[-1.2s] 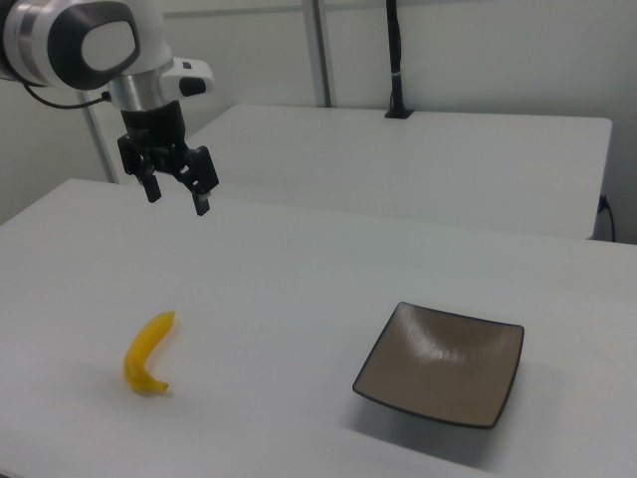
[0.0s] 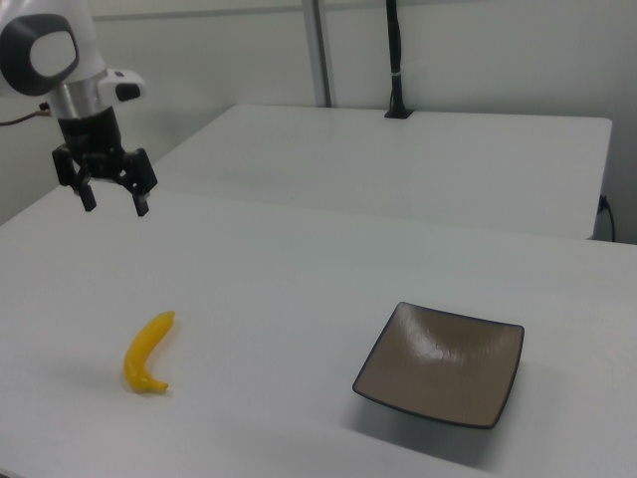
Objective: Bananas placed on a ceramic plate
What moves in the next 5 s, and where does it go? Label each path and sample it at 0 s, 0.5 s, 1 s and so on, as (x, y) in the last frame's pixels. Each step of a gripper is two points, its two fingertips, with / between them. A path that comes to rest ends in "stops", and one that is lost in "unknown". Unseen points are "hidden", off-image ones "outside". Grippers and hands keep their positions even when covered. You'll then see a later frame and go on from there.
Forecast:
yellow banana: (142, 355) (142, 355) (142, 355) (142, 355) (142, 355) (137, 333) (139, 308) (178, 271) (227, 248) (321, 288) (415, 329)
gripper: (142, 213)/(95, 209) (151, 269)/(105, 264) (164, 308)/(122, 299) (165, 332)/(127, 322) (162, 341)/(132, 333) (154, 341)/(140, 337) (146, 288)/(131, 285) (169, 222)/(151, 220) (237, 225)/(217, 222) (365, 254)/(345, 252) (428, 299)/(408, 297)

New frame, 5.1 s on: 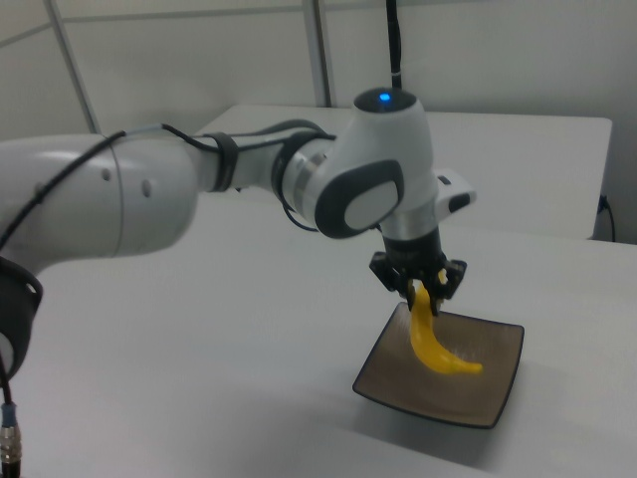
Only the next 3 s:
yellow banana: (433, 337) (437, 348) (442, 360) (445, 368) stops
gripper: (435, 308)/(415, 306) (443, 340)/(423, 336) (454, 343)/(416, 337) (434, 289)/(377, 280) (288, 209)/(239, 196) (171, 185)/(129, 172) (184, 194)/(143, 182)

